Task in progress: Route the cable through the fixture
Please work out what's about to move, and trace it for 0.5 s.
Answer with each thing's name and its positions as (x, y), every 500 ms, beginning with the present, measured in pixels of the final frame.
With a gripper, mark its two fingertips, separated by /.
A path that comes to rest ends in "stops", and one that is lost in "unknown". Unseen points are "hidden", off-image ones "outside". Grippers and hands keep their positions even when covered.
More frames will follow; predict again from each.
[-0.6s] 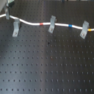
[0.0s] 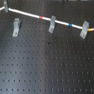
white cable with colored bands: (46, 19) (46, 24)
robot gripper: (7, 12)/(6, 9) (8, 20)/(7, 17)

